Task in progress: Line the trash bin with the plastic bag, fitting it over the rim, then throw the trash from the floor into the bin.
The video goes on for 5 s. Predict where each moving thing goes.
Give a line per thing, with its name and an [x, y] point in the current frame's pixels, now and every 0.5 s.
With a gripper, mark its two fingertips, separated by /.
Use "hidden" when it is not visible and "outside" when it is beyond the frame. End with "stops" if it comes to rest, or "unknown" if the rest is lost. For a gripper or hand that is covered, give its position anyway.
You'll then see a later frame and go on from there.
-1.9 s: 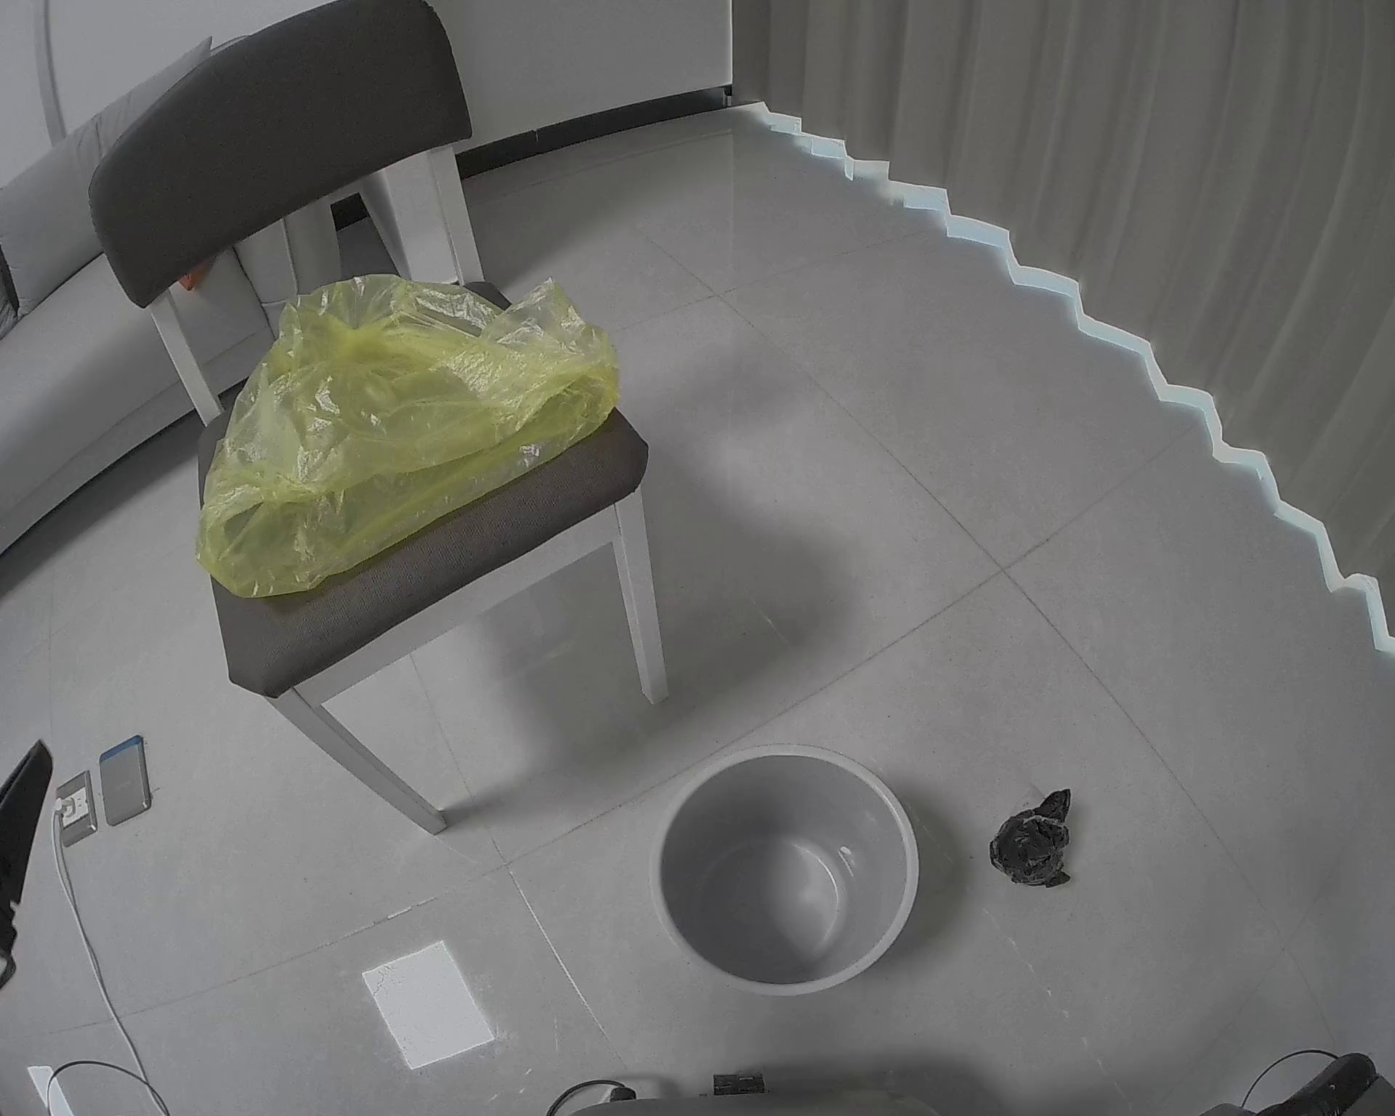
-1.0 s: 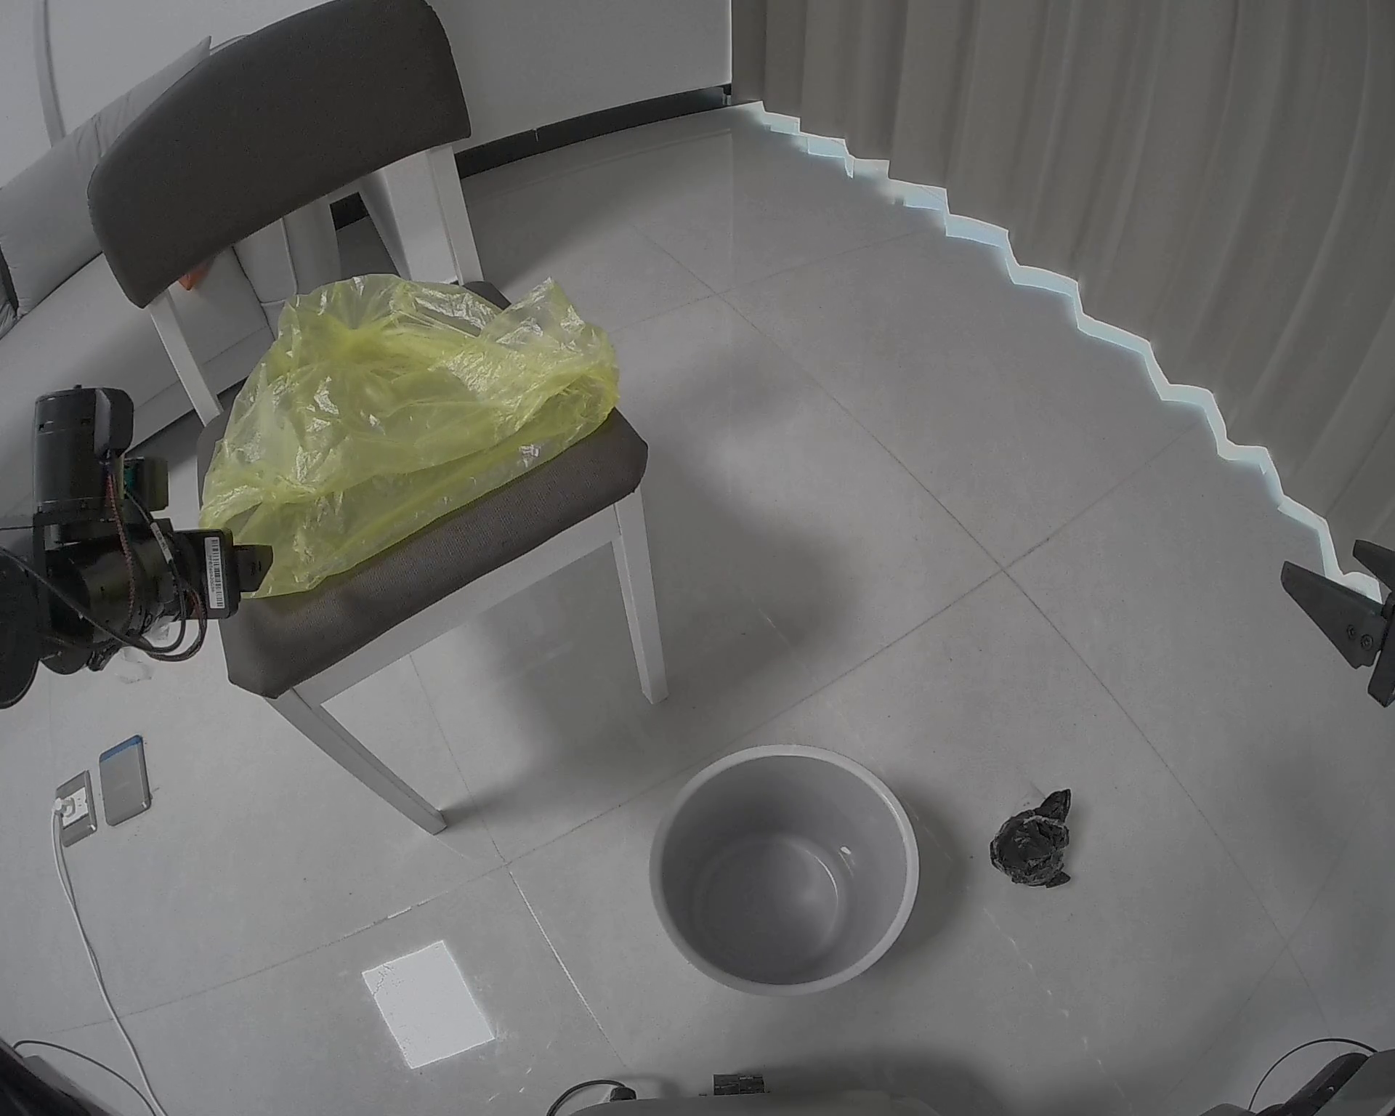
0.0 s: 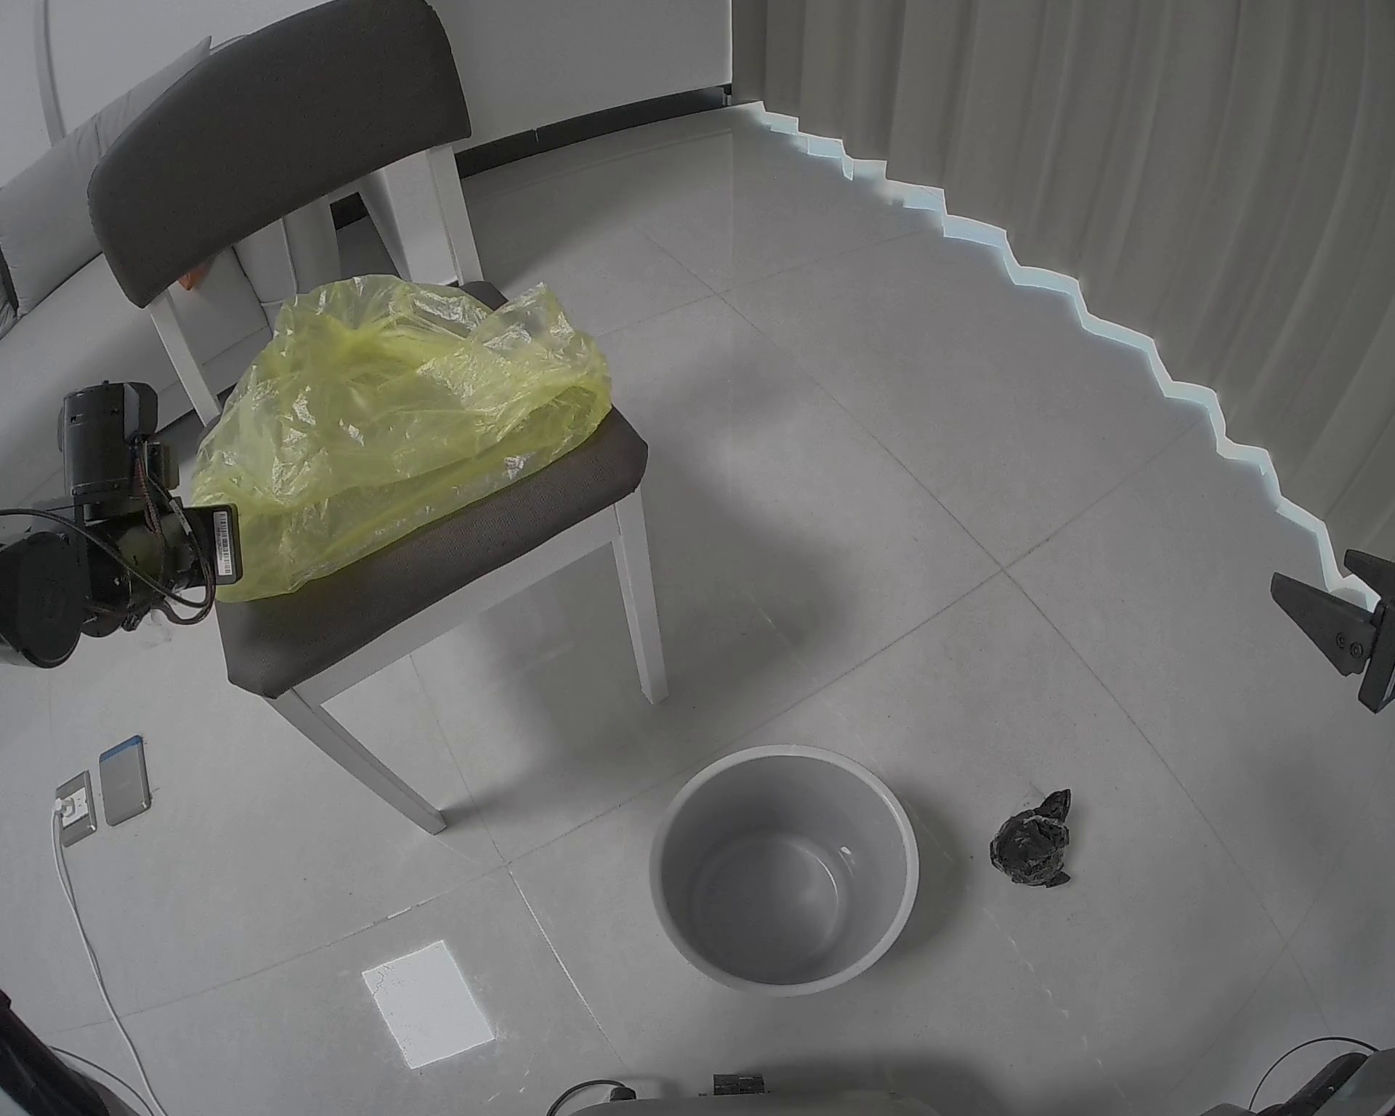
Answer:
yellow plastic bag: [395, 432] [444, 413] [494, 395] [595, 412] [685, 409] [692, 403] [664, 412] [692, 440] [734, 472] [776, 504] [812, 672]
robot's left gripper: [208, 540]/[213, 539] [274, 385]/[280, 387] [350, 113]/[357, 115] [496, 204]/[504, 210] [534, 168]/[543, 174] [550, 131]/[559, 137] [572, 100]/[582, 105] [575, 87]/[585, 92] [575, 43]/[586, 46] [581, 217]/[591, 218] [607, 645]/[616, 647]
robot's right gripper: [1279, 577]/[1348, 557] [1277, 529]/[1343, 516] [1228, 458]/[1293, 442] [1124, 384]/[1199, 375] [1057, 468]/[1141, 446] [1023, 535]/[1109, 503] [939, 597]/[1027, 565] [896, 644]/[986, 606] [920, 661]/[961, 641] [980, 654]/[984, 652] [1014, 734]/[1018, 731]

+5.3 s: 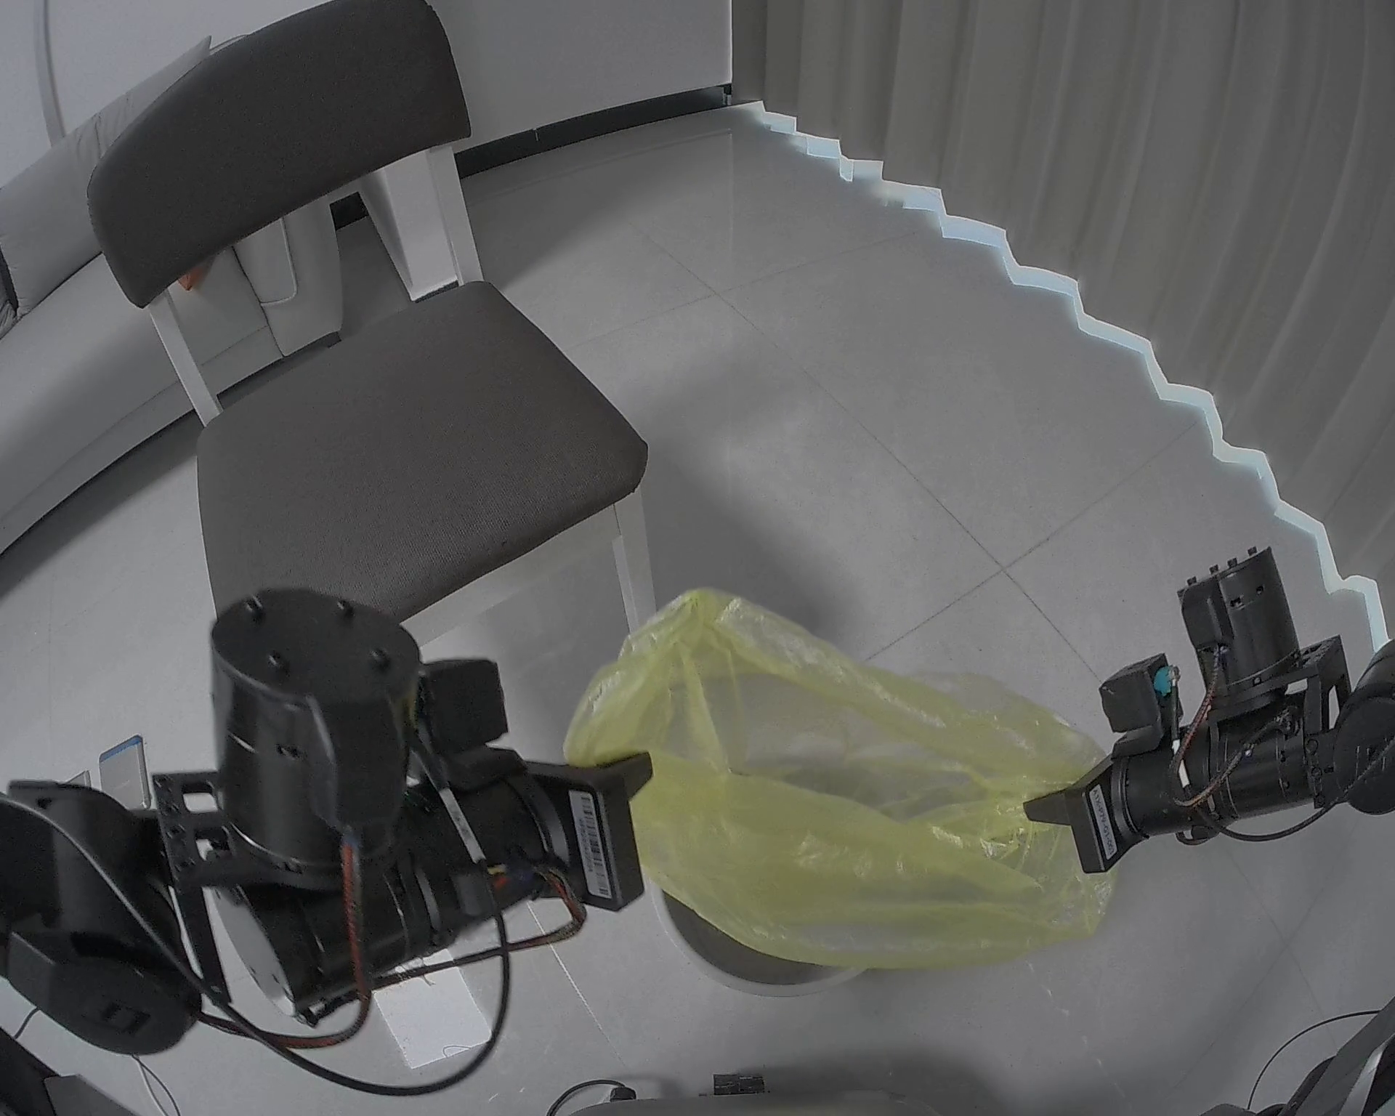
yellow plastic bag: [833, 793] [828, 841] [820, 894] [804, 924] [793, 907] [794, 901] [795, 895] [781, 882] stops
robot's left gripper: [640, 768]/[648, 769] [687, 841]/[695, 842] [668, 913]/[674, 914] [648, 942]/[654, 943] [627, 928]/[632, 929] [642, 945]/[647, 946] [637, 941]/[642, 942] [560, 934]/[665, 958] [550, 871]/[660, 907] [633, 784]/[737, 854] [687, 771]/[780, 846]
robot's right gripper: [1030, 805]/[1034, 802] [983, 824]/[987, 821] [970, 877]/[974, 874] [961, 903]/[965, 900] [944, 879]/[948, 876] [933, 883]/[1014, 825] [900, 829]/[981, 760] [828, 802]/[907, 727] [899, 802]/[978, 731] [985, 799]/[1068, 733] [1032, 779]/[1108, 720]

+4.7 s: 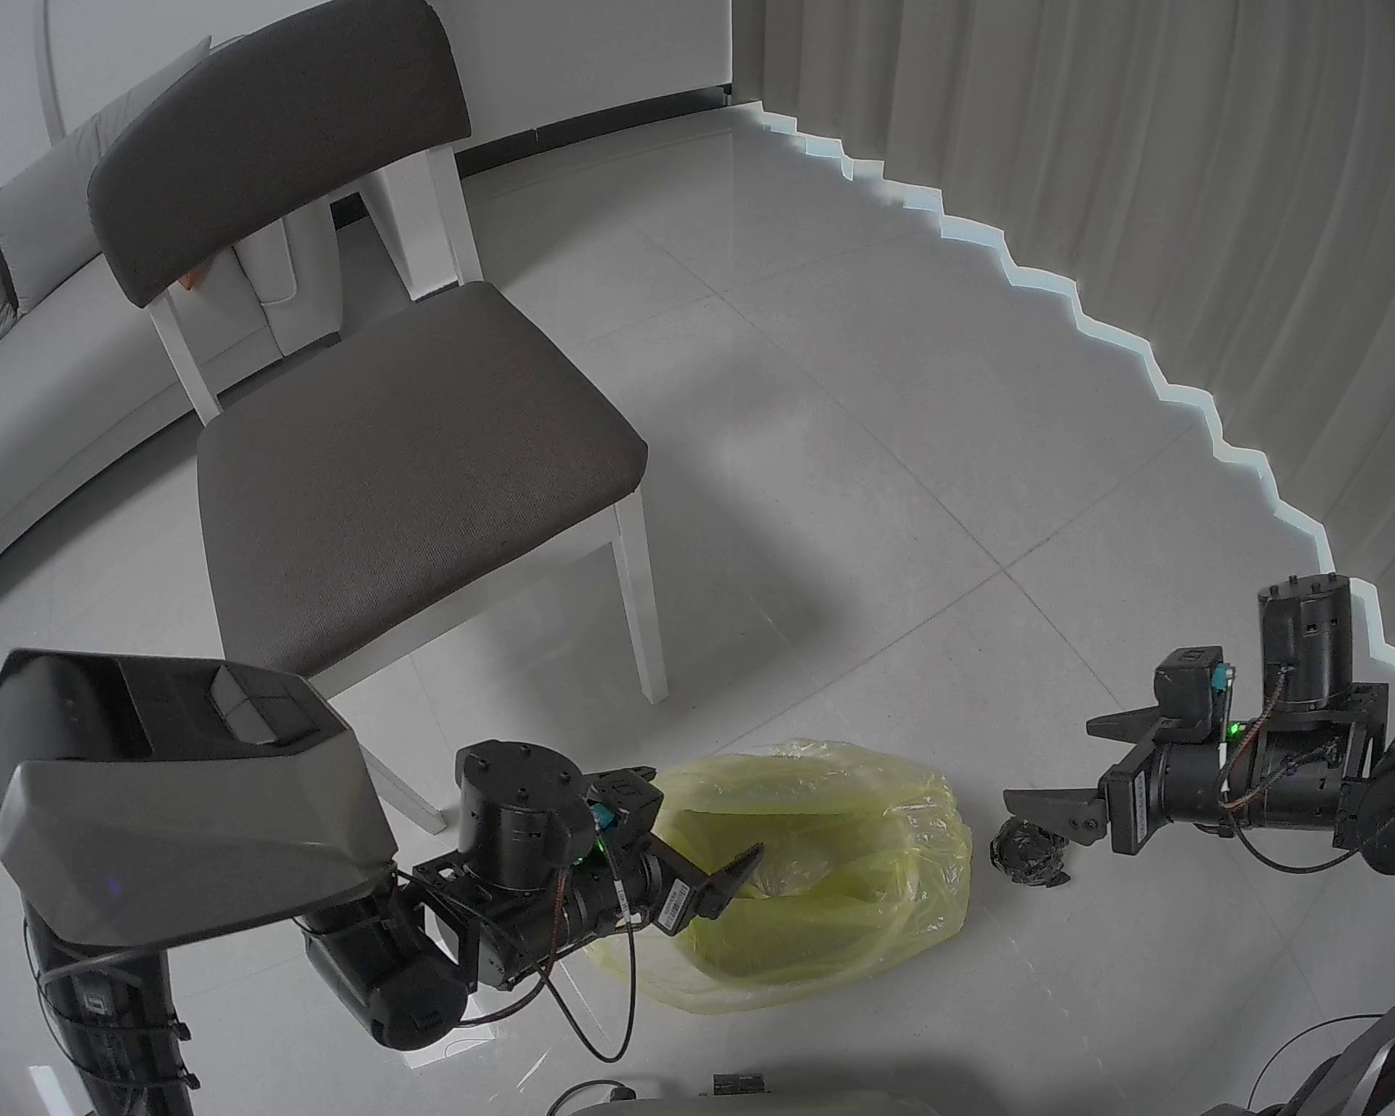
yellow plastic bag: [776, 876] [776, 876] [776, 872] [775, 859] [774, 846] [775, 850] [776, 857] stops
robot's left gripper: [655, 779]/[755, 854] [696, 758]/[784, 837] [744, 781]/[752, 789] [752, 722]/[757, 725] [747, 680]/[752, 683] [758, 701]/[763, 704] [776, 734]/[781, 736] [731, 709]/[825, 754] [641, 724]/[744, 759] [559, 807]/[664, 834] [560, 827]/[661, 851]
robot's right gripper: [1010, 793]/[1090, 728] [1037, 776]/[1110, 718] [1038, 783]/[1109, 724] [1043, 779]/[1113, 721] [1039, 783]/[1109, 727] [1031, 791]/[1101, 737] [1021, 800]/[1092, 750] [1011, 811]/[1081, 761] [966, 848]/[1036, 798] [904, 851]/[973, 807] [894, 843]/[964, 802]

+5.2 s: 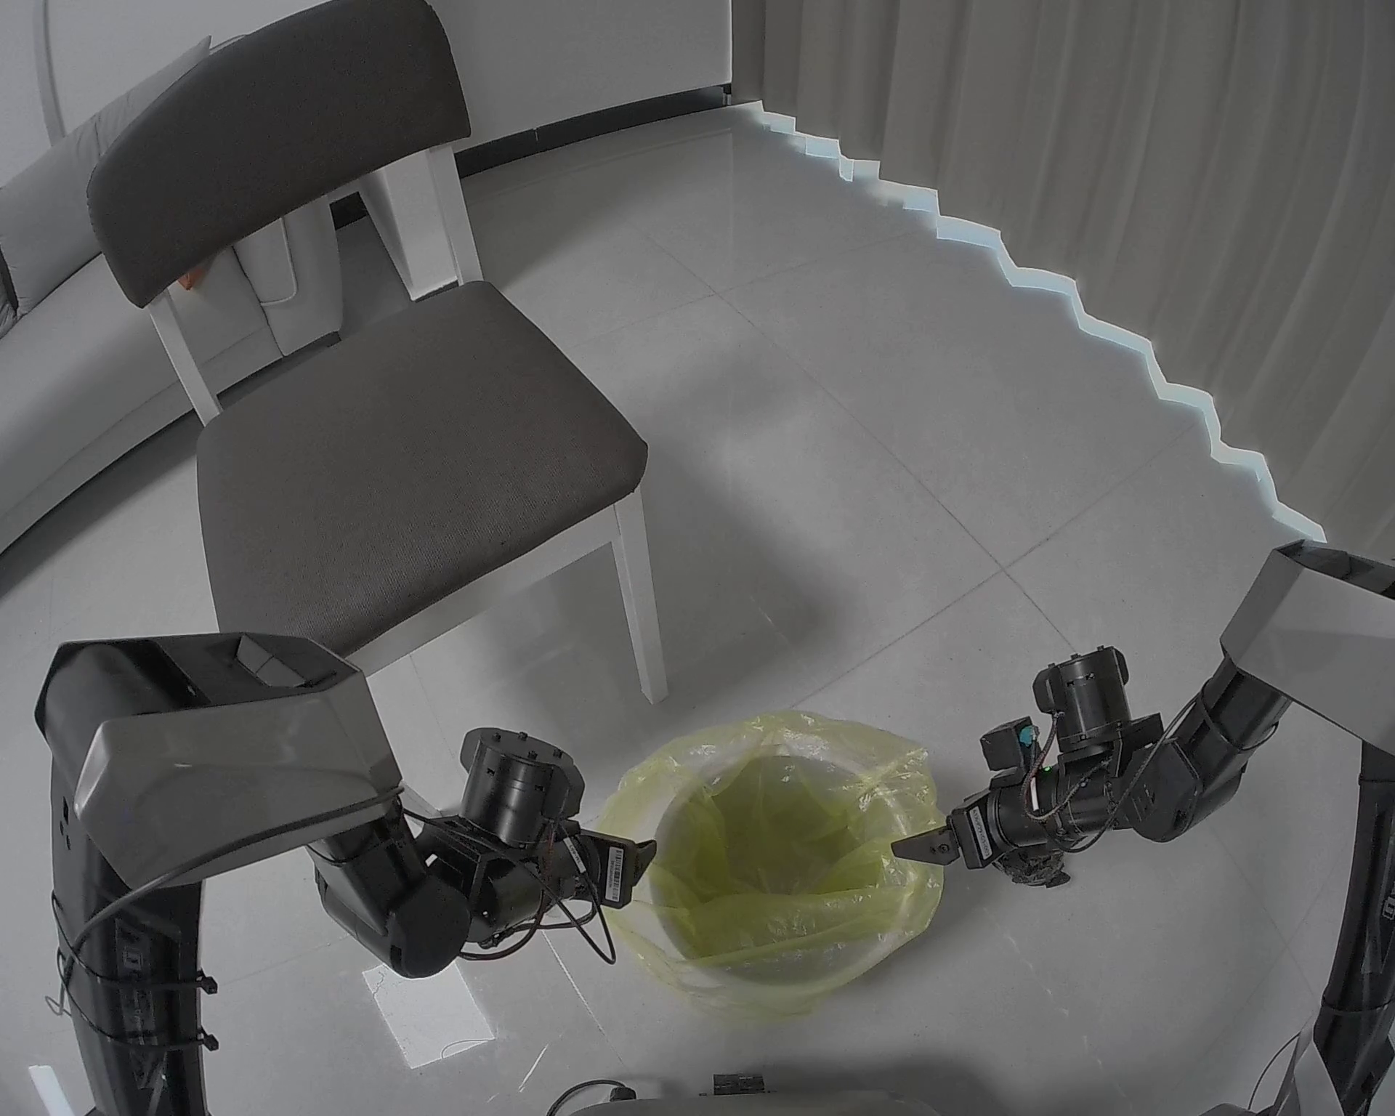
yellow plastic bag: [774, 861] [776, 861] [776, 865] [767, 877] [763, 884] [763, 888] [772, 876] stops
robot's left gripper: [576, 832]/[651, 851] [618, 839]/[623, 840] [611, 850]/[616, 851] [601, 861]/[606, 862] [608, 881]/[613, 883] [600, 875]/[604, 876] [602, 866]/[607, 868] [600, 866]/[622, 871] [560, 859]/[656, 877] [510, 855]/[604, 869] [515, 861]/[607, 880]
robot's right gripper: [896, 844]/[967, 804] [907, 849]/[960, 817] [934, 839]/[937, 837] [926, 847]/[929, 845] [926, 864]/[929, 863] [914, 869]/[980, 826] [928, 832]/[996, 786] [902, 841]/[971, 789] stops

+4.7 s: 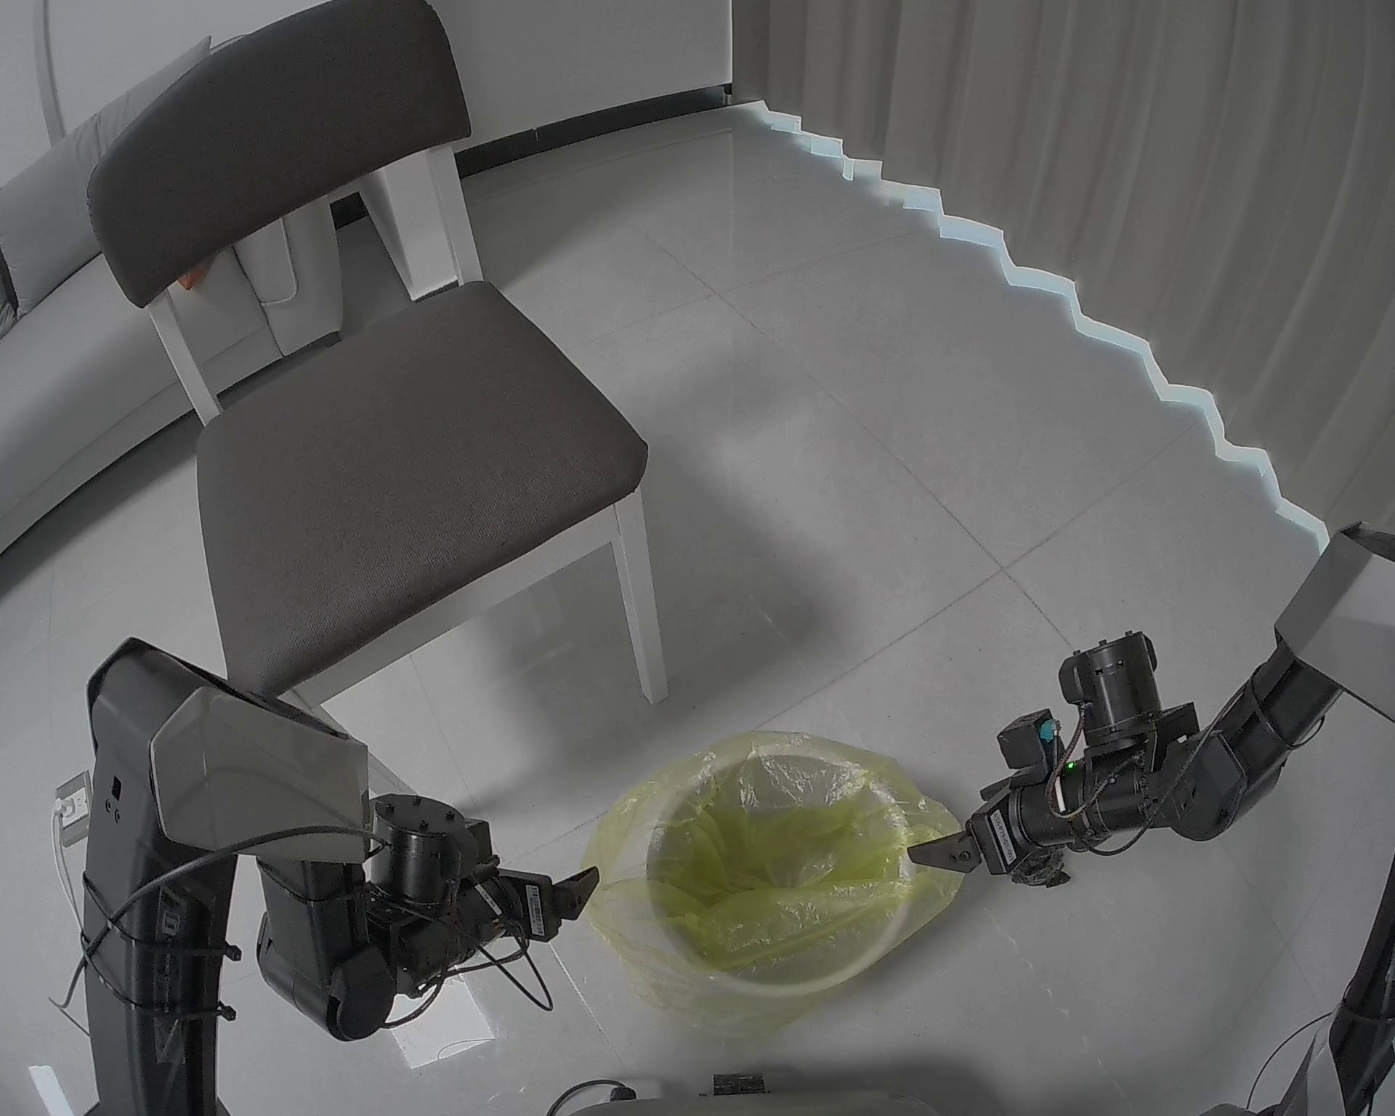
robot's left gripper: [500, 864]/[594, 879] [527, 864]/[618, 884] [547, 856]/[636, 876] [520, 822]/[614, 841] [544, 792]/[644, 814] [508, 763]/[614, 785] [489, 757]/[595, 776] [477, 785]/[581, 805] [480, 782]/[584, 802] [519, 765]/[623, 787] [501, 801]/[598, 824]
robot's right gripper: [913, 849]/[983, 796] [910, 849]/[980, 795] [910, 852]/[981, 798] [914, 843]/[986, 789] [802, 872]/[879, 809] [740, 914]/[813, 852] [744, 960]/[814, 899] [758, 1039]/[826, 965] [760, 1047]/[828, 970] [806, 913]/[884, 851] [941, 829]/[1011, 774]

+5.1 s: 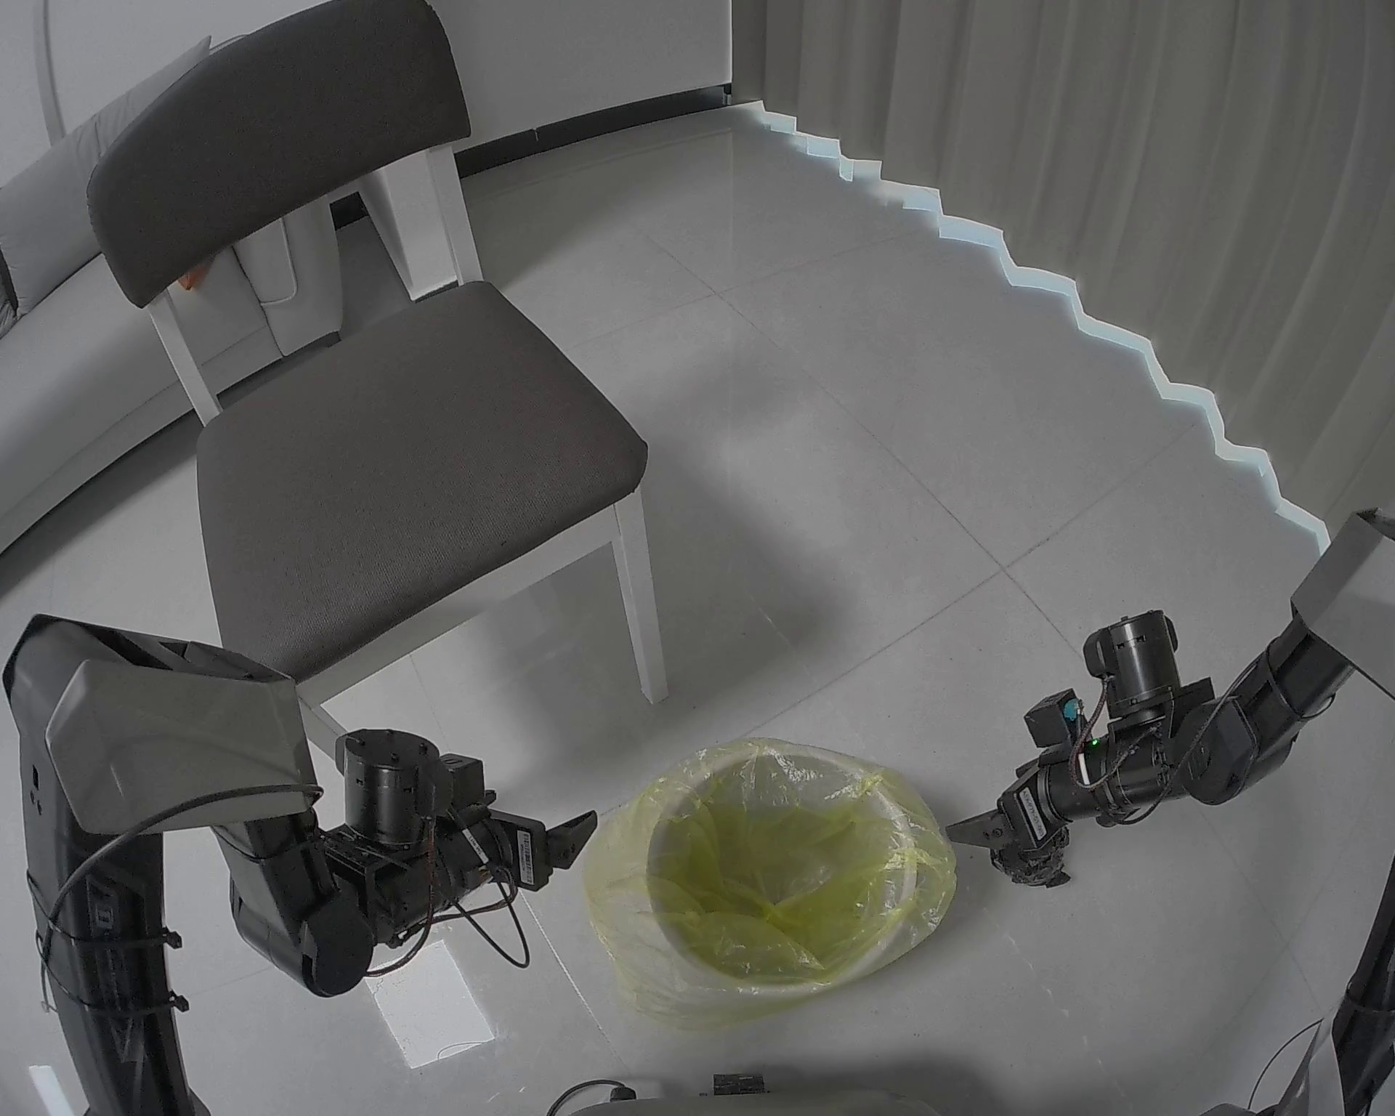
crumpled black trash: [1033, 844] [1033, 844] [1033, 844] [1033, 844] [1033, 844] [1033, 844] [1033, 844] [1033, 845] [1033, 849] [1024, 841] [979, 785]
robot's left gripper: [498, 799]/[594, 823] [510, 819]/[601, 842] [529, 841]/[617, 864] [552, 839]/[639, 864] [549, 829]/[636, 852] [530, 822]/[620, 843] [525, 818]/[615, 840] [524, 820]/[614, 842] [526, 818]/[616, 840] [526, 814]/[617, 837] [515, 799]/[607, 823]
robot's right gripper: [950, 828]/[1018, 774] [941, 855]/[1005, 801] [915, 874]/[977, 822] [899, 876]/[959, 826] [915, 874]/[974, 824] [994, 837]/[1053, 791] [1026, 835]/[1084, 787] [1017, 839]/[1073, 791] [1047, 820]/[1050, 817] [1069, 806]/[1072, 804] [1044, 734]/[1047, 730]

